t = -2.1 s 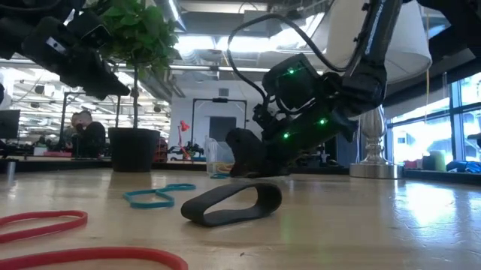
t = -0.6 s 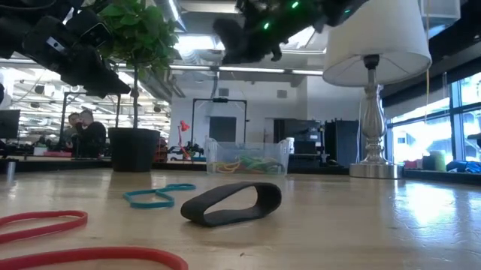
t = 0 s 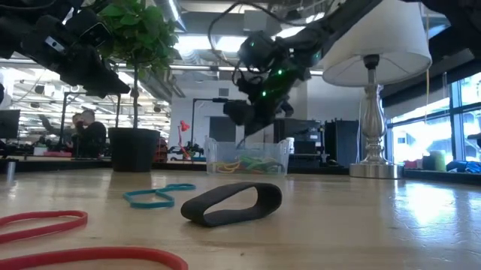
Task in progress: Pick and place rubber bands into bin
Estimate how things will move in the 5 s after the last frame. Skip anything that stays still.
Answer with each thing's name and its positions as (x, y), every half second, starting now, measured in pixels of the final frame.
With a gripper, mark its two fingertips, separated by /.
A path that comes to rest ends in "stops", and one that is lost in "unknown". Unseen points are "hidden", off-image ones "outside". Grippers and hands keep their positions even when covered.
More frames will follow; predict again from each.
small teal rubber band: (241, 147) (243, 154) (243, 157) stops
yellow rubber band: hidden hidden hidden hidden hidden hidden hidden hidden hidden (173, 112) (260, 93)
robot's left gripper: (128, 90)/(128, 90) (128, 90)/(128, 90) (126, 89)/(126, 89) (130, 79)/(130, 79) (88, 88)/(88, 88) outside outside outside (63, 120)/(64, 120) (203, 75)/(203, 75) (274, 44)/(275, 44)
robot's right gripper: (246, 134)/(247, 134) (245, 138)/(253, 137) (245, 105)/(258, 108) (281, 79)/(286, 84) (360, 88)/(361, 93) (371, 87)/(371, 89) (389, 85)/(389, 87) (394, 91)/(393, 92) (391, 86)/(390, 88) (323, 37)/(321, 53) (274, 31)/(278, 57)

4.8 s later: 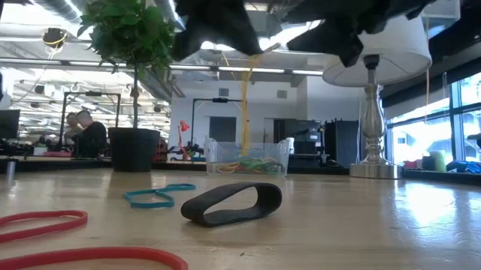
yellow rubber band: (247, 103) (281, 76) (282, 83) (269, 82) (253, 92) (240, 134) (235, 159) (234, 164) stops
robot's left gripper: (258, 55)/(258, 55) (291, 29)/(291, 29) (277, 40)/(278, 38) (208, 62)/(208, 55) (136, 103)/(135, 102) (108, 100)/(108, 100) (111, 97)/(111, 97) (118, 95)/(118, 95) (140, 90)/(140, 90) (178, 92)/(178, 91) (174, 151)/(183, 153)
robot's right gripper: (287, 21)/(286, 47) (262, 36)/(269, 60) (258, 53)/(259, 54) (249, 49)/(249, 49) (240, 69)/(240, 69) (231, 131)/(232, 132) (224, 125)/(235, 129) (243, 98)/(253, 102) (293, 89)/(294, 89) (388, 103)/(388, 103) (435, 99)/(434, 99)

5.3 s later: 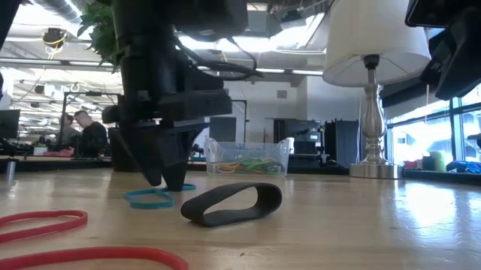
large teal rubber band: (158, 196) (160, 194) (237, 116) (243, 132) (240, 148) (240, 135) (238, 147) (236, 160) stops
robot's left gripper: (154, 189)/(172, 196) (161, 193)/(162, 193) (238, 108)/(238, 108) (243, 127)/(243, 127) (238, 147)/(240, 147) (244, 109)/(248, 109) (234, 114)/(237, 115) (230, 131)/(240, 130) (225, 135)/(233, 135) (224, 137)/(230, 137) (232, 135)/(238, 134)
robot's right gripper: (443, 97)/(442, 98) (422, 96)/(421, 97) (379, 91)/(379, 92) (348, 102)/(348, 102) (336, 104)/(336, 104) (340, 108)/(340, 108) (367, 108)/(367, 109) (365, 102)/(365, 102) (353, 98)/(353, 99) (355, 98)/(356, 99) (360, 99)/(360, 100)

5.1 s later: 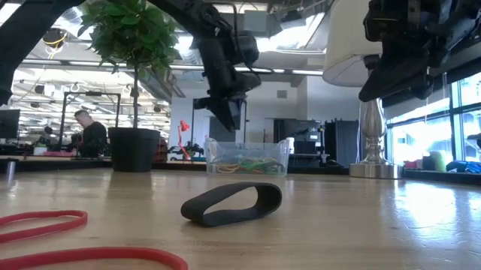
wide black rubber band: (232, 204) (232, 204) (232, 204) (232, 204) (232, 204) (232, 204) (232, 204) (231, 206) (228, 186) (218, 132) (220, 120)
robot's left gripper: (233, 132)/(238, 131) (249, 78)/(249, 78) (210, 38)/(210, 38) (128, 40)/(128, 40) (114, 56)/(114, 56) (116, 64)/(116, 64) (122, 65)/(122, 65) (123, 61)/(123, 61) stops
robot's right gripper: (360, 99)/(360, 100) (367, 101)/(367, 102) (349, 70)/(349, 71) (303, 67)/(303, 69) (289, 77)/(285, 88) (275, 134)/(262, 145) (274, 137)/(256, 144) (261, 227)/(241, 211) (250, 223)/(249, 222) (222, 130)/(222, 130) (208, 102)/(208, 102)

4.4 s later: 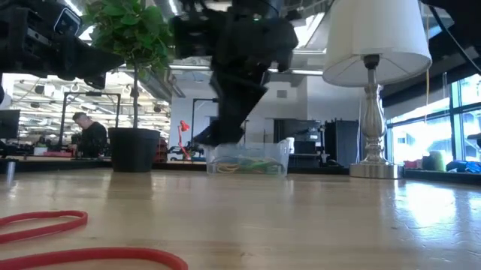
wide black rubber band: (218, 134) (220, 123) (222, 111) (238, 119) (219, 157) stops
long red rubber band: (64, 243) (64, 243) (64, 243) (64, 243) (64, 243) (64, 243) (64, 243) (64, 243) (56, 241) (76, 225) (161, 173)
robot's left gripper: (123, 61)/(122, 61) (123, 63)/(123, 63) (115, 56)/(115, 56) stops
robot's right gripper: (222, 144)/(222, 144) (210, 103)/(210, 103) (220, 113)/(220, 113) (233, 123)/(238, 124) (230, 123)/(236, 125) (215, 94)/(215, 94) (164, 82)/(167, 91) outside/(38, 183) outside/(39, 268) (71, 207)/(72, 207) (166, 132)/(166, 132)

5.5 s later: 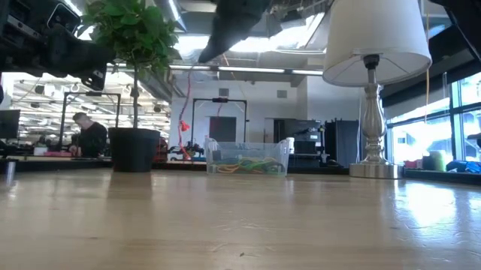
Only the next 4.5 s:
long red rubber band: (200, 107) (249, 127) (251, 144) (252, 153) (252, 158) stops
robot's right gripper: (199, 66)/(199, 66) (240, 98)/(240, 98) (246, 138)/(247, 138) (250, 137)/(250, 137) (241, 134)/(241, 134) (221, 126)/(221, 126) (246, 164)/(246, 164) (305, 132)/(305, 132) (359, 71)/(359, 71) (384, 32)/(384, 32)

